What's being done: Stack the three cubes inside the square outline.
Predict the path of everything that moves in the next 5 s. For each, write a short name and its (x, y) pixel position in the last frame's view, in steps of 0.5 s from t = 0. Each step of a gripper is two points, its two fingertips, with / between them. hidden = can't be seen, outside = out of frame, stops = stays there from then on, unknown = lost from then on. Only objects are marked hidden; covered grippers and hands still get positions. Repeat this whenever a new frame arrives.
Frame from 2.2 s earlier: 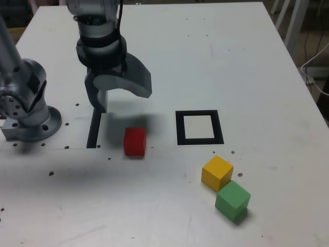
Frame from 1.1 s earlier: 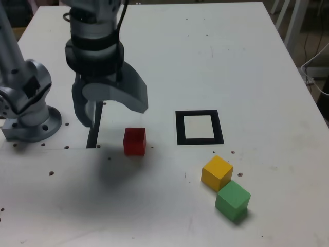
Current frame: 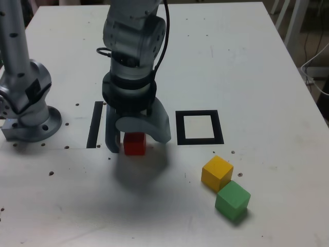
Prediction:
red cube: (135, 142) (135, 142) (134, 142) (135, 141) (146, 137) (166, 130) (186, 124) (195, 120) (197, 119) (198, 121) (199, 123)
gripper: (161, 144)/(121, 143) (153, 143)/(121, 142) (150, 145)/(121, 144) (139, 145)/(126, 145) (149, 137)/(135, 137) (188, 113)/(174, 113) (202, 116)/(189, 116) (200, 121)/(188, 121) (220, 122)/(187, 122) (233, 116)/(188, 117) (219, 96)/(170, 103)

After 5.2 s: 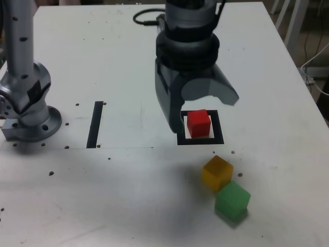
yellow cube: (217, 173) (217, 173) (217, 173) (217, 173) (220, 174) (211, 157) (199, 127) (196, 109) (200, 106) (202, 108) (203, 109)
gripper: (226, 110)/(177, 119) (242, 153)/(196, 163) (241, 166)/(198, 176) (225, 172)/(199, 179) (225, 174)/(202, 180) (221, 167)/(201, 171) (207, 124)/(184, 127) (207, 108)/(184, 109) (213, 108)/(192, 109) (220, 105)/(196, 107) (227, 104)/(189, 105)

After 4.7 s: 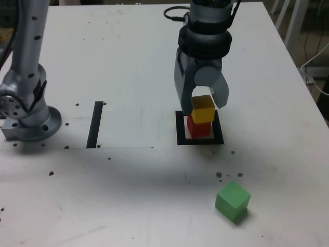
green cube: (233, 200) (233, 200) (233, 200) (233, 200) (233, 200) (233, 200) (233, 200) (235, 201) (238, 201) (235, 197) (225, 164)
gripper: (217, 106)/(191, 107) (232, 97)/(187, 99) (229, 99)/(181, 102) (238, 130)/(185, 137) (259, 176)/(204, 189) (254, 191)/(209, 206) (253, 182)/(219, 197) (252, 192)/(221, 204) (243, 196)/(222, 204) (235, 196)/(224, 200) (225, 165)/(213, 168)

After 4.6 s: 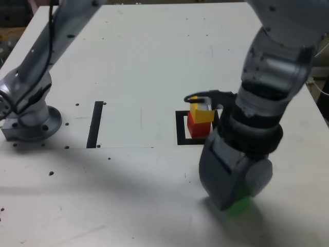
green cube: (234, 196) (222, 156) (210, 116) (204, 91) (208, 90) (205, 89) (203, 92) (201, 95) stops
gripper: (232, 193)/(222, 196) (223, 152)/(211, 155) (195, 105)/(182, 105) (206, 87)/(195, 88) (208, 90)/(197, 91) (205, 89)/(195, 90) (219, 93)/(190, 95) (228, 87)/(184, 90) (227, 83)/(182, 87) (210, 73)/(163, 77) (158, 72)/(106, 68)

